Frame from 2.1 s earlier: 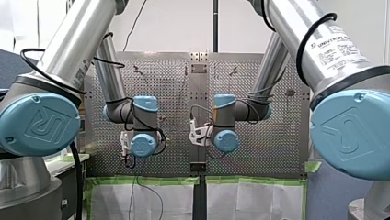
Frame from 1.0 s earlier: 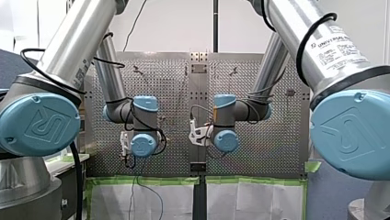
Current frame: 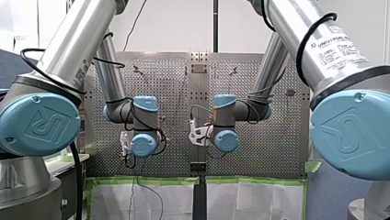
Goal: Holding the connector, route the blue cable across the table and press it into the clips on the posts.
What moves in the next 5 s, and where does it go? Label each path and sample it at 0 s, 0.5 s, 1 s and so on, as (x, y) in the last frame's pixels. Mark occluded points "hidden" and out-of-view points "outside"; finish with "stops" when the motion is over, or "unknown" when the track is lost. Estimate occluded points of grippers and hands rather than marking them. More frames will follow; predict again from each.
blue cable: (148, 174) (148, 174) (148, 174) (148, 174) (146, 176) (146, 176) (146, 176) (148, 168) (149, 158) (148, 150) (147, 143)
robot's left gripper: (159, 133) (159, 133) (159, 133) (158, 134) (157, 136) (157, 137) (157, 137) (162, 126) (152, 116) (140, 99) (134, 86)
robot's right gripper: (208, 131) (208, 131) (208, 131) (208, 131) (208, 142) (208, 143) (208, 143) (202, 127) (197, 102) (193, 91) (188, 83)

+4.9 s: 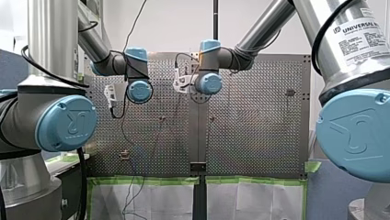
blue cable: (147, 145) (146, 139) (145, 136) (144, 134) (140, 132) stops
robot's left gripper: (135, 88) (132, 74) (129, 67) (127, 64) (121, 65) (124, 65) (122, 66) (123, 69) (123, 71) (122, 76) (122, 82)
robot's right gripper: (189, 85) (179, 82) (175, 70) (172, 66) (170, 74) (168, 75) (167, 74) (169, 72) (171, 72) (171, 82) (173, 85)

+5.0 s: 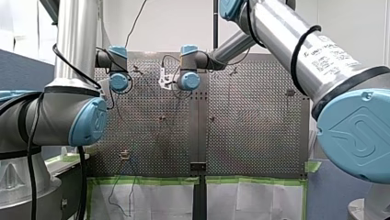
robot's left gripper: (122, 82) (124, 81) (130, 79) (141, 71) (153, 67) (151, 73) (149, 70) (151, 73) (152, 73) (151, 75) (150, 83)
robot's right gripper: (173, 85) (179, 88) (183, 89) (184, 89) (184, 89) (185, 89) stops

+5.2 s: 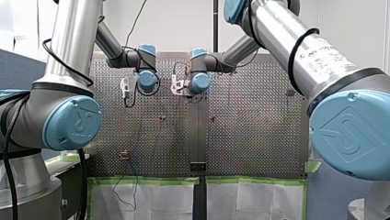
robot's left gripper: (148, 86) (145, 93) (144, 107) (146, 120) (148, 118) stops
robot's right gripper: (185, 94) (184, 99) (182, 107) (183, 114) (185, 117) (189, 122) stops

